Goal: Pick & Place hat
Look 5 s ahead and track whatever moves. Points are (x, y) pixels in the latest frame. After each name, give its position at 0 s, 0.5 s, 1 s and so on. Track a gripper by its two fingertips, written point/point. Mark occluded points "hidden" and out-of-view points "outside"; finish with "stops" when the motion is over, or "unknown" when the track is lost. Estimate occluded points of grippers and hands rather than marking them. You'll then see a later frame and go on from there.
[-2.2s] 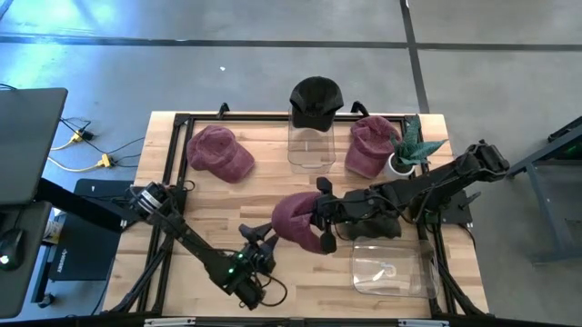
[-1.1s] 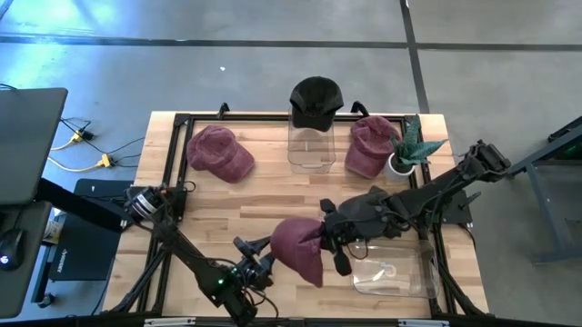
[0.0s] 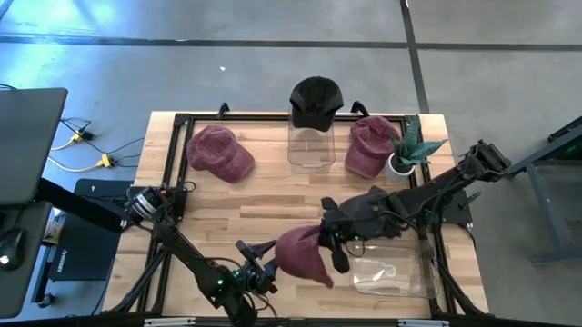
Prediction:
maroon baseball cap: (303, 254) (305, 244) (305, 249) (302, 235) (294, 225) (284, 221) (289, 230) (296, 240) (298, 242) (300, 246) (301, 247)
robot's left gripper: (277, 241)/(285, 252) (278, 232)/(287, 243) (282, 250)/(285, 254) (279, 244)/(279, 244) (274, 238)/(274, 238) (260, 229)/(260, 229) (267, 238)/(267, 238) (270, 246)/(270, 246) stops
robot's right gripper: (304, 242)/(304, 242) (304, 243)/(304, 243) (303, 245)/(303, 245) (306, 229)/(306, 221) (316, 215)/(319, 202) (317, 229)/(317, 219) (290, 201)/(291, 201) (304, 210)/(304, 209) (313, 238)/(313, 238) (323, 235)/(323, 235) (335, 234)/(335, 225)

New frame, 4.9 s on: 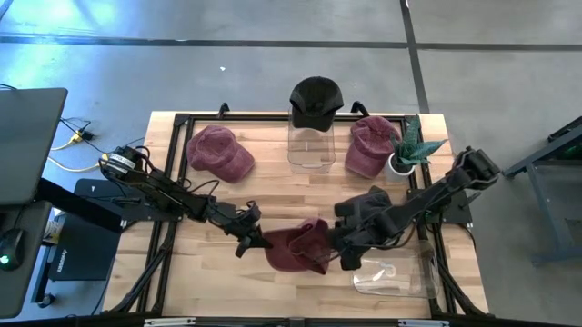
maroon baseball cap: (301, 247) (301, 246) (302, 245) (302, 245) (304, 244) (308, 236) (320, 223) (374, 240) (403, 258) (417, 265) (423, 265)
robot's left gripper: (273, 248)/(273, 248) (274, 246)/(274, 246) (274, 246)/(274, 246) (275, 246)/(275, 246) (275, 245)/(275, 245) (276, 240)/(276, 244) (272, 244)/(272, 251) (279, 252)/(276, 261) stops
robot's right gripper: (331, 238)/(330, 233) (321, 239)/(323, 225) (329, 232)/(330, 222) (327, 230)/(329, 219) (319, 225)/(320, 221) (325, 218)/(325, 217) (327, 216)/(327, 215) (393, 233)/(394, 233) (416, 256)/(417, 256) (422, 256)/(423, 255) (443, 259)/(445, 258)

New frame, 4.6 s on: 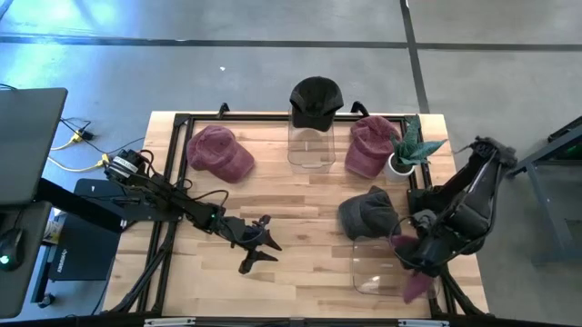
maroon baseball cap: (419, 266) (424, 265) (428, 264) (429, 264) (412, 265) (390, 264) (399, 268) (420, 271) (431, 269) (432, 264) (432, 264)
robot's right gripper: (429, 257)/(430, 257) (449, 259)/(451, 258) (455, 259)/(462, 255) (449, 258)/(465, 251) (441, 254)/(443, 253) (386, 259)/(387, 259) (428, 266)/(428, 266) (447, 272)/(448, 271) (457, 264)/(460, 262) (455, 255)/(464, 249) (456, 254)/(467, 248)

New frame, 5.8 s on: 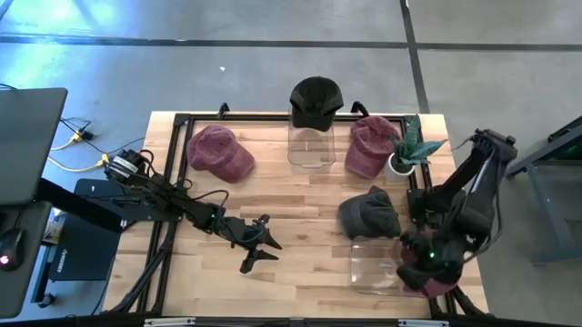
dark gray baseball cap: (369, 215) (369, 215) (369, 215) (369, 215) (369, 215) (352, 214) (338, 213) (335, 212) (332, 212) (330, 211) (326, 211)
robot's left gripper: (281, 251)/(278, 260) (281, 251)/(278, 260) (281, 251)/(279, 260) (282, 249)/(279, 259) (282, 249)/(279, 258) (282, 249)/(279, 258) (284, 244)/(282, 254) (298, 218)/(299, 228) (305, 211)/(307, 222) (305, 216)/(306, 227) (305, 218)/(306, 228)
robot's right gripper: (410, 282)/(416, 278) (434, 290)/(438, 287) (370, 264)/(371, 261) (347, 237)/(348, 228) (394, 229)/(400, 216) (382, 235)/(388, 227) (339, 224)/(339, 223) (317, 213)/(317, 213) (332, 217)/(332, 213) (358, 206)/(354, 195) (349, 207)/(348, 203)

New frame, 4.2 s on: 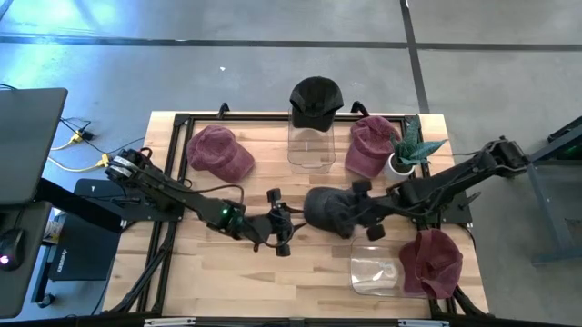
dark gray baseball cap: (332, 212) (328, 211) (326, 211) (326, 211) (326, 211) (324, 210) (316, 211) (322, 211) (315, 215) (292, 221) (282, 225)
robot's left gripper: (305, 212)/(307, 223) (305, 219)/(306, 230) (305, 214)/(306, 224) (302, 217)/(303, 228) (303, 222)/(304, 232) (303, 222)/(304, 233) (303, 222)/(304, 233) (288, 228)/(291, 239) (263, 235)/(269, 246) (270, 234)/(274, 246) (269, 215)/(274, 225)
robot's right gripper: (353, 218)/(349, 208) (354, 208)/(351, 196) (344, 205)/(345, 204) (327, 208)/(327, 208) (355, 206)/(352, 197) (352, 202)/(347, 191) (341, 195)/(341, 192) (321, 197)/(321, 197) (300, 226)/(300, 226) (303, 205)/(303, 205) (315, 202)/(315, 202)

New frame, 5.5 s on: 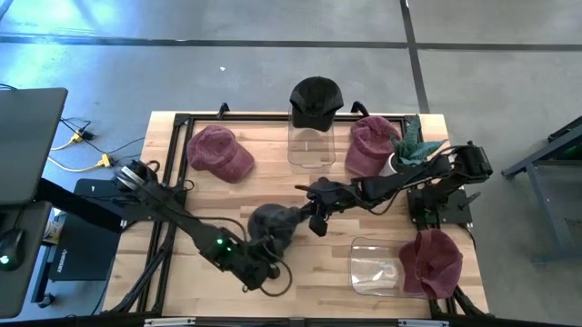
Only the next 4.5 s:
dark gray baseball cap: (276, 227) (279, 227) (283, 226) (290, 226) (295, 231) (293, 225) (288, 228) (289, 236) (292, 244) (286, 243)
robot's left gripper: (289, 230)/(291, 240) (306, 236)/(305, 248) (292, 232)/(295, 243) (288, 231)/(293, 242) (282, 222)/(291, 235) (273, 211)/(280, 225) (279, 234)/(280, 235) (286, 219)/(286, 219) (290, 217)/(290, 217) (287, 233)/(287, 233)
robot's right gripper: (300, 211)/(300, 211) (300, 213)/(301, 213) (302, 216)/(302, 216) (311, 222)/(311, 222) (319, 236)/(319, 236) (315, 224)/(315, 223) (317, 219)/(318, 209) (323, 227)/(323, 217) (315, 228)/(315, 211) (322, 228)/(322, 210)

